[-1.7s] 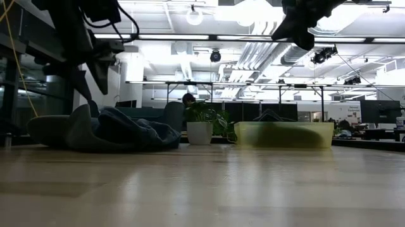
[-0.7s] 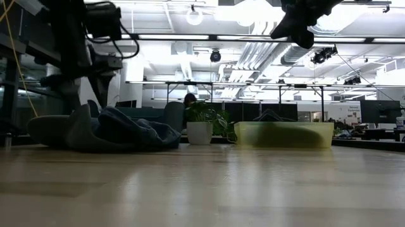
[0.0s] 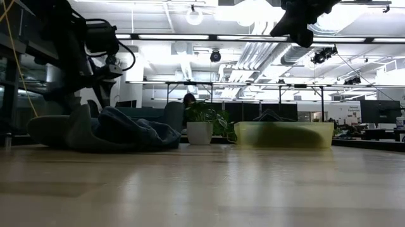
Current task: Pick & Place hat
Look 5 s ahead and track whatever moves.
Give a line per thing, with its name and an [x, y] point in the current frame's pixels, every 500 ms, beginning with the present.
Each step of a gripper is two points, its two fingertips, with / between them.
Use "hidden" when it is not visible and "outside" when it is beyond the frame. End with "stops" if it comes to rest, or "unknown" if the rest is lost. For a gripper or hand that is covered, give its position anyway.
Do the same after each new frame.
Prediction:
dark blue baseball cap: [133, 129] [133, 129] [133, 129] [134, 129] [135, 130] [137, 123] [140, 115] [159, 88] [175, 74] [188, 65] [194, 72]
robot's left gripper: [84, 122]/[107, 113] [84, 131]/[106, 118] [92, 132]/[112, 114] [95, 130]/[111, 115] [100, 123]/[107, 117] [105, 114]/[105, 113] [118, 90]/[118, 89] [128, 57]/[128, 56] [137, 43]/[138, 43] [152, 36]/[153, 36] [161, 41]/[161, 41]

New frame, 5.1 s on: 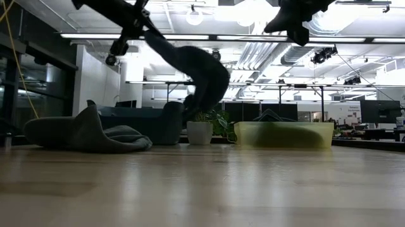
dark blue baseball cap: [194, 73] [212, 64] [218, 51] [222, 44] [224, 44] [224, 43] [225, 43] [214, 46] [213, 45] [219, 54] [234, 50]
robot's left gripper: [164, 40]/[164, 40] [181, 35]/[181, 35] [191, 25]/[191, 25] [194, 22]/[194, 22] [195, 20]/[195, 19] [195, 19]/[195, 18] [195, 18]/[195, 17] [194, 21]/[195, 18] [195, 19]/[196, 14] [195, 18]/outside outside
robot's right gripper: [265, 31]/[265, 31] [258, 15]/[258, 21] [231, 8]/[232, 10] [210, 21]/[214, 11] [204, 31]/[207, 18] [202, 33]/[204, 20] [202, 29]/[204, 18] [205, 23]/[205, 22] [207, 23]/[207, 23] [212, 27]/[212, 27] [225, 26]/[225, 26]

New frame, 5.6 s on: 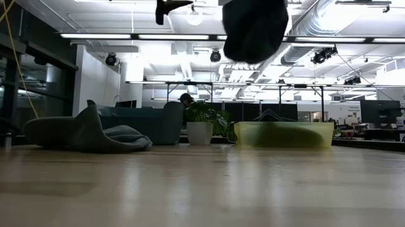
dark blue baseball cap: [255, 26] [265, 9] [266, 2] [256, 0] [253, 0] [250, 0] [255, 0] [260, 0] stops
robot's left gripper: [194, 2]/outside [219, 25]/outside [225, 34]/[231, 11] [240, 24]/[248, 2] [239, 13]/outside [234, 17]/outside [244, 6]/outside [246, 1]/outside [244, 3]/outside [236, 6]/outside [239, 3]/[240, 3]

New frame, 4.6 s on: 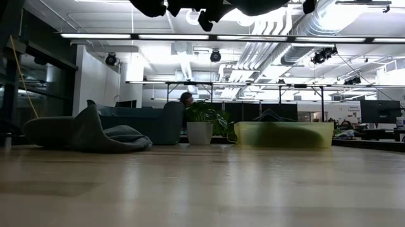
dark blue baseball cap: [256, 0] [259, 0] [264, 3] [269, 6] [271, 17] [274, 33] [275, 40] [271, 14] hidden hidden hidden
robot's left gripper: [236, 6]/outside [240, 6]/[240, 5] [246, 19]/[246, 19] [250, 26]/[250, 25] [254, 30]/[254, 30] [258, 26]/[258, 26] [259, 11]/[259, 11] outside outside outside outside
robot's right gripper: outside outside outside outside [277, 7]/[279, 10] [288, 4]/[290, 8] [302, 15]/[301, 21] [313, 14]/[309, 28] outside/[290, 2] outside outside

